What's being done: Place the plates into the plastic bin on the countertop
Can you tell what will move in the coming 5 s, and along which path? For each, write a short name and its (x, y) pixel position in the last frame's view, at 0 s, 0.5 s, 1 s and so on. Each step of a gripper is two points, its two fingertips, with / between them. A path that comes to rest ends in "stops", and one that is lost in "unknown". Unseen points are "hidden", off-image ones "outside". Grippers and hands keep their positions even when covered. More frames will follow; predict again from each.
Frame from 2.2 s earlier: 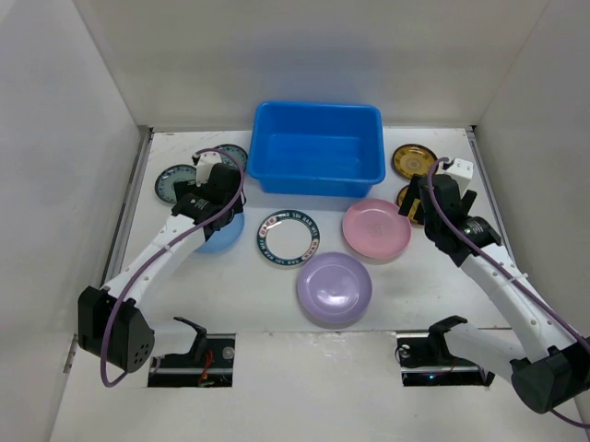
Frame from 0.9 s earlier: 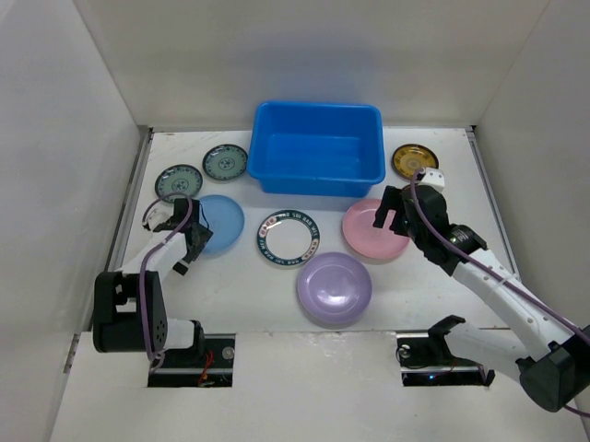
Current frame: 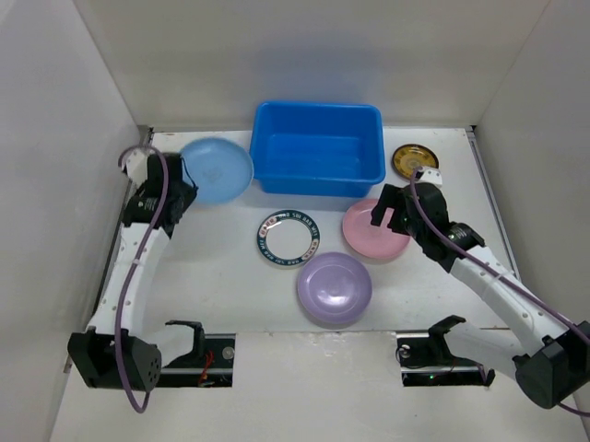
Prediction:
light blue plate: (216, 170) (273, 146) (316, 151) (323, 156) (324, 157) (324, 157) (324, 157) (324, 157) (324, 157) hidden hidden
pink plate: (376, 228) (376, 228) (376, 228) (376, 228) (376, 228) (373, 226) (370, 203) (364, 167) (345, 125) (333, 139) (323, 153)
robot's left gripper: (187, 194)/(188, 193) (258, 127)/(260, 126) (289, 151)/(292, 150) (283, 144)/(312, 142) (233, 133)/(276, 128) (187, 237)/(225, 225) (182, 252)/(217, 237) (196, 255)/(231, 242) (217, 255)/(251, 243) (240, 255)/(272, 244) (262, 271)/(291, 265)
robot's right gripper: (374, 211)/(404, 218) (375, 212)/(405, 219) (386, 214)/(417, 223) (402, 241)/(430, 256) (400, 249)/(418, 265) (394, 242)/(402, 250) (394, 244)/(394, 244) (400, 173)/(400, 173) (375, 134)/(375, 134) (351, 142)/(364, 149) (342, 134)/(368, 140)

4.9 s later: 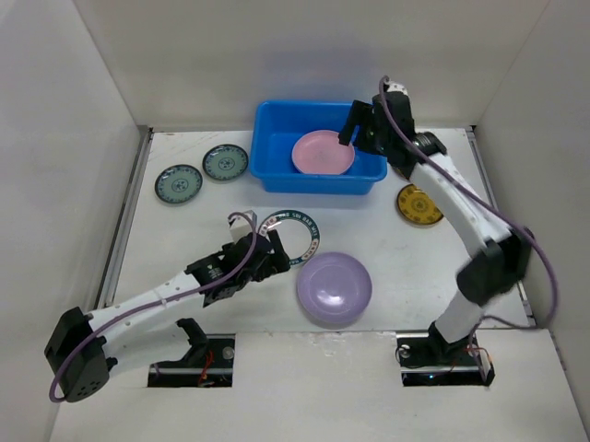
purple plate: (334, 287) (332, 285) (328, 280) (321, 251) (322, 189) (322, 139) (316, 146) (323, 152) stops
white plate with green lettered rim: (289, 238) (289, 238) (289, 238) (289, 238) (289, 238) (289, 238) (289, 238) (289, 238) (286, 237) (279, 238) (294, 190)
robot's left gripper: (258, 265)/(288, 258) (281, 289)/(305, 286) (300, 290)/(302, 289) (276, 243)/(278, 243) (272, 141)/(274, 141) (289, 134)/(291, 133) (282, 143)/(294, 140) (269, 113)/(299, 108) (228, 142)/(264, 136) (198, 197)/(236, 188) (170, 216)/(205, 200)
robot's right gripper: (342, 135)/(367, 141) (357, 210)/(382, 214) (366, 220)/(390, 227) (385, 218)/(407, 229) (378, 231)/(399, 241) (356, 237)/(377, 244) (343, 239)/(364, 245) (318, 240)/(333, 244) (305, 244)/(314, 247) (303, 249)/(303, 249) (301, 184)/(301, 184)

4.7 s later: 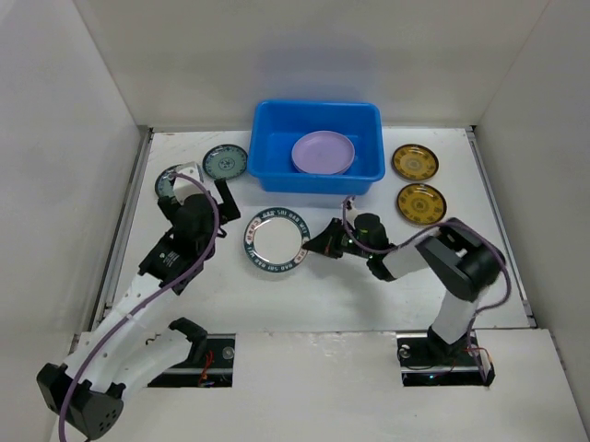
white plate with green lettered rim: (277, 239) (304, 162) (323, 124) (320, 147) (318, 151) stops
small teal patterned plate: (179, 183) (179, 183) (179, 183) (179, 183) (179, 183) (179, 183) (179, 182) (184, 139) (227, 90) (290, 102) (316, 141)
robot's left gripper: (189, 207)/(226, 195) (165, 220)/(199, 202) (160, 245)/(186, 219) (162, 249)/(183, 221) (173, 233)/(184, 204) (176, 222)/(178, 207) (177, 204)/(178, 193) (176, 191)/(176, 190) (204, 99)/(205, 98) (287, 132)/(288, 131) (302, 141)/(307, 138)
robot's right gripper: (303, 246)/(303, 246) (317, 139)/(317, 139) (343, 130)/(343, 130) (343, 141)/(352, 144) (343, 133)/(365, 138) (346, 171)/(369, 173) (352, 173)/(374, 175) (356, 180)/(378, 183) (374, 195)/(395, 199) (400, 205)/(421, 213) (408, 209)/(429, 218)

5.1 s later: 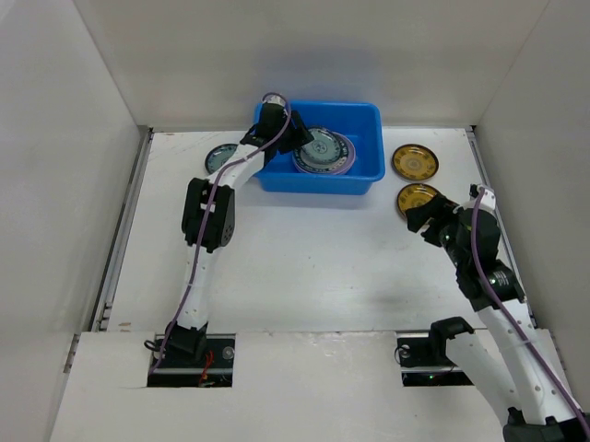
small teal patterned plate: (228, 161) (228, 161) (228, 161) (228, 161) (230, 156) (213, 127) (301, 91) (321, 143) (320, 149) stops
robot's left gripper: (298, 144)/(311, 138) (226, 93)/(254, 77) (201, 188)/(217, 164) (213, 186)/(222, 165) (221, 173)/(221, 170) (202, 149)/(203, 148) (280, 94)/(281, 93) (303, 146)/(305, 144) (297, 151)/(317, 143) (291, 121)/(319, 115) (250, 116)/(282, 106)
robot's right gripper: (409, 209)/(430, 219) (399, 209)/(419, 218) (379, 209)/(399, 217) (376, 210)/(396, 217) (377, 206)/(397, 213) (382, 202)/(402, 211) (407, 201)/(426, 213) (419, 209)/(438, 222) (437, 220)/(452, 239) (426, 231)/(435, 251) (432, 222)/(436, 241)

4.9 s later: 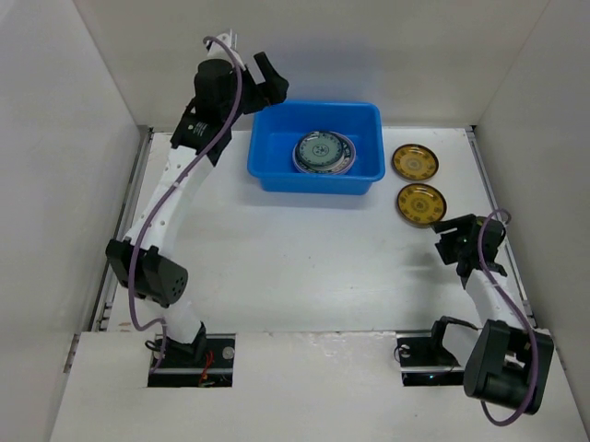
small yellow patterned plate: (420, 203) (420, 203) (415, 170) (408, 128) (342, 107) (333, 122) (324, 137) (318, 147) stops
small yellow patterned plate: (415, 162) (415, 162) (415, 162) (415, 162) (415, 162) (415, 162) (415, 162) (415, 162) (414, 160) (412, 156) (393, 144)
robot's left gripper: (255, 93)/(288, 83) (233, 180)/(267, 173) (200, 199)/(235, 188) (201, 200)/(236, 188) (192, 205)/(226, 192) (177, 219)/(211, 203) (185, 220)/(218, 206) (203, 215)/(236, 205) (201, 210)/(234, 199) (194, 207)/(227, 194) (187, 207)/(220, 192)
robot's right gripper: (431, 224)/(436, 242) (431, 217)/(432, 233) (431, 219)/(431, 219) (431, 176)/(431, 176) (368, 114)/(368, 114) (342, 150)/(348, 153) (352, 136)/(372, 145) (426, 187)/(435, 205) (430, 178)/(432, 194) (423, 172)/(423, 175) (424, 156)/(424, 156)

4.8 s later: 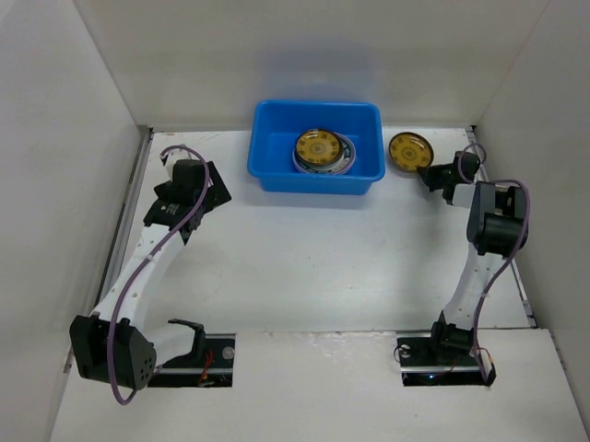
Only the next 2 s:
small yellow patterned plate: (410, 152) (354, 125) (322, 133) (320, 144) (319, 146)
robot's left gripper: (187, 206)/(220, 192) (185, 215)/(218, 200) (179, 232)/(212, 216) (178, 236)/(211, 220) (195, 234)/(228, 222)
robot's right gripper: (420, 169)/(420, 169) (393, 90)/(393, 90) (340, 144)/(340, 144) (324, 140)/(346, 150) (410, 113)/(447, 122)

